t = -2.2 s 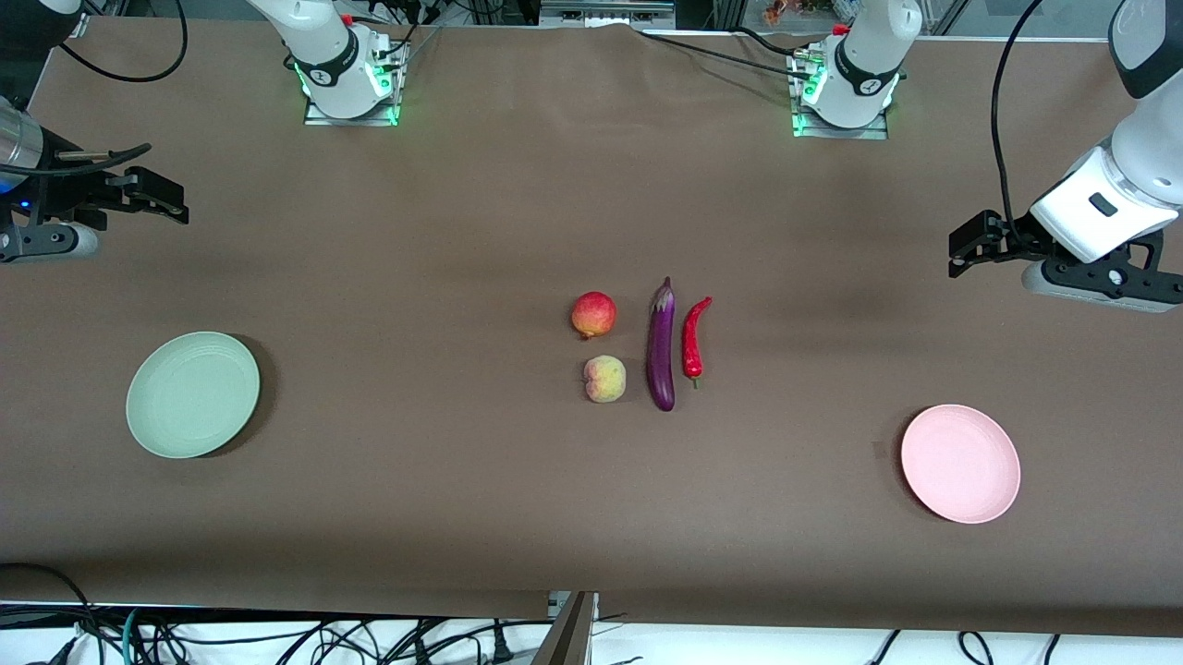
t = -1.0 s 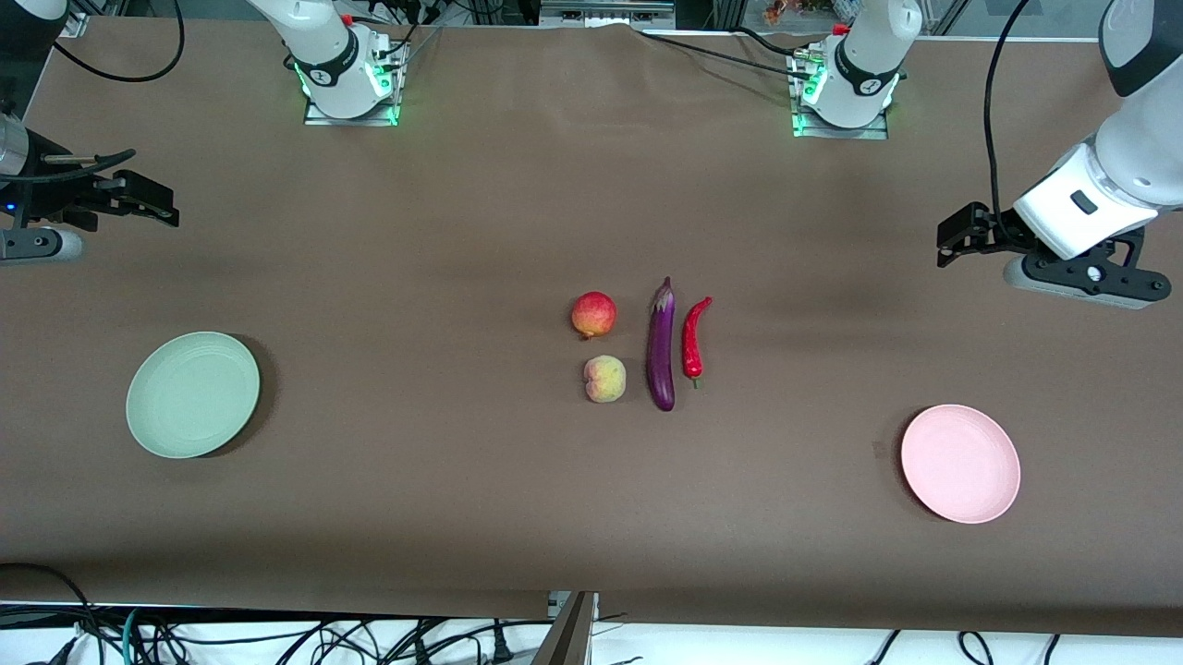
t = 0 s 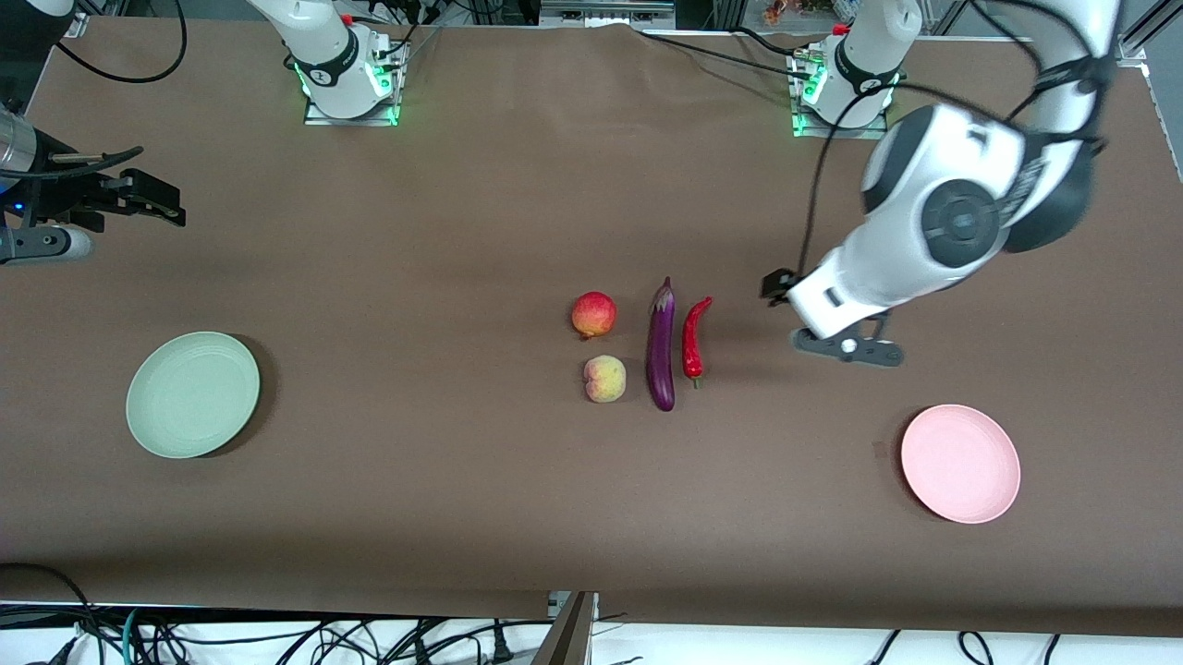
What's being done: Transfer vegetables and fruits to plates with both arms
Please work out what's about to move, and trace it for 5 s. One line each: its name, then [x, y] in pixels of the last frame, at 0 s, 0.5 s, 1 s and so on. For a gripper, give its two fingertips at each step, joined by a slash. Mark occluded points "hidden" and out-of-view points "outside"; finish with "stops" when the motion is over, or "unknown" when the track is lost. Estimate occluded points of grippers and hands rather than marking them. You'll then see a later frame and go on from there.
red chili pepper: [693, 340] [693, 340] hidden hidden hidden hidden hidden hidden [948, 462] stops
robot's left gripper: [775, 299]/[835, 311] [702, 330]/[753, 339] [669, 339]/[716, 345] [681, 346]/[719, 350] [683, 347]/[703, 350] [713, 353]/[725, 354] [865, 405]/[879, 409] [938, 444]/[951, 453] [936, 461]/[949, 471] [926, 449]/[960, 474] [883, 415]/[929, 450]
robot's right gripper: [104, 225]/[178, 220] [103, 225]/[178, 220] [104, 225]/[179, 220] [104, 225]/[179, 220] [147, 254]/[216, 247] [337, 306]/[400, 305] [512, 319]/[566, 323] [550, 329]/[601, 332] [564, 323]/[614, 324] [566, 321]/[614, 321] [574, 325]/[614, 324]

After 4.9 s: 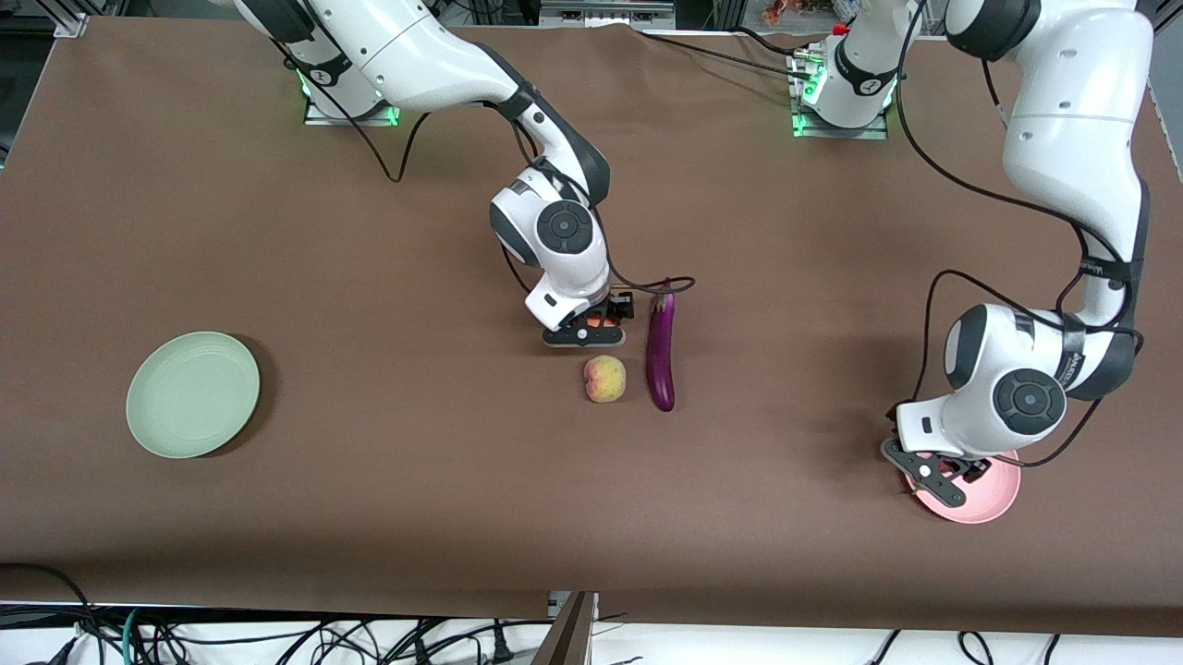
red pomegranate: [593, 314] [574, 324] [396, 336] [271, 362] [171, 390] stops
purple eggplant: [662, 345] [662, 345] [662, 345] [662, 345] [668, 347] [759, 376] [908, 434] [977, 468] [989, 476] [984, 475] [976, 468]
robot's left gripper: [896, 427]/[942, 463] [818, 379]/[864, 410] [713, 334]/[760, 355] [637, 323]/[683, 335] [653, 335]/[671, 341] [747, 353]/[765, 356] [907, 402]/[927, 412] [990, 446]/[1008, 462] [1001, 463]/[1018, 478] [985, 459]/[1010, 481] [969, 447]/[1016, 491]
robot's right gripper: [572, 323]/[615, 323] [556, 336]/[596, 335] [366, 347]/[413, 336] [200, 378]/[243, 357] [150, 406]/[189, 381] [144, 418]/[184, 392] [182, 425]/[229, 394] [347, 402]/[403, 387] [518, 389]/[574, 382] [561, 396]/[613, 387] [579, 391]/[627, 379]

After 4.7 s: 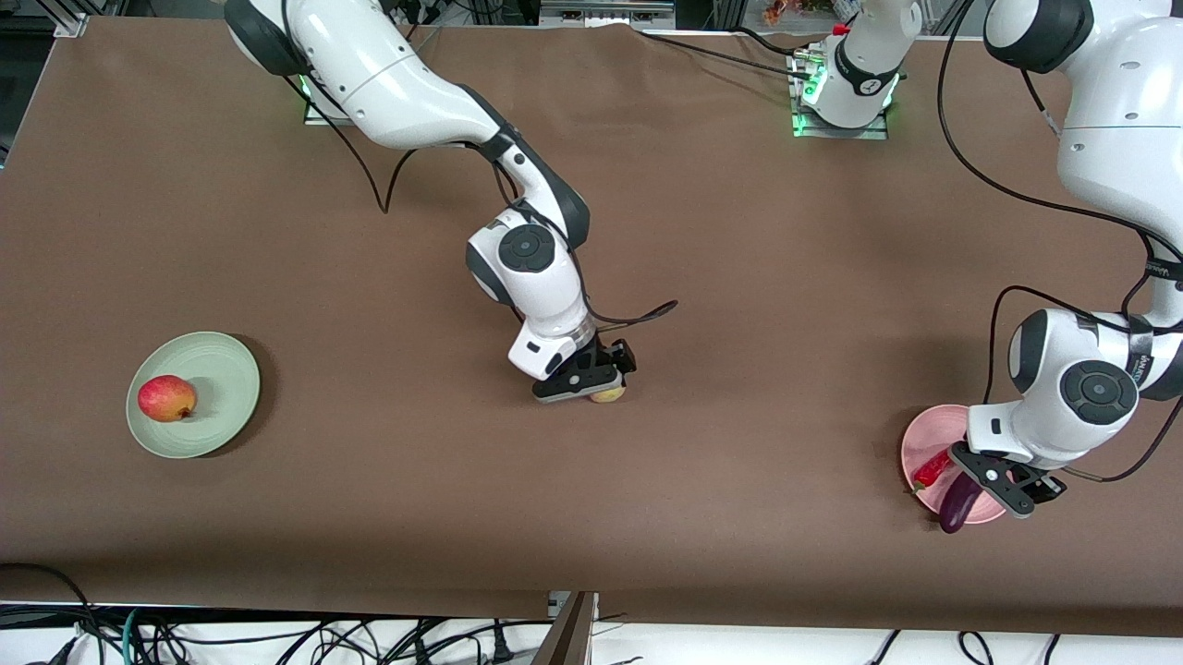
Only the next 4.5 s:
yellow-pink peach: [604, 379] [603, 380] [520, 383] [368, 387] [232, 392] [206, 396] stops
robot's left gripper: [978, 457]/[1013, 488] [969, 437]/[1018, 482] [957, 374]/[1017, 409] [964, 319]/[1039, 342] [972, 273]/[1044, 283] [963, 260]/[1036, 268] stops
robot's right gripper: [569, 396]/[619, 385] [579, 394]/[627, 382] [579, 403]/[614, 394] [391, 410]/[429, 394] [215, 406]/[242, 378] [184, 414]/[209, 385] [189, 429]/[225, 394] [163, 429]/[211, 394] [177, 359]/[239, 342] [132, 273]/[207, 266]

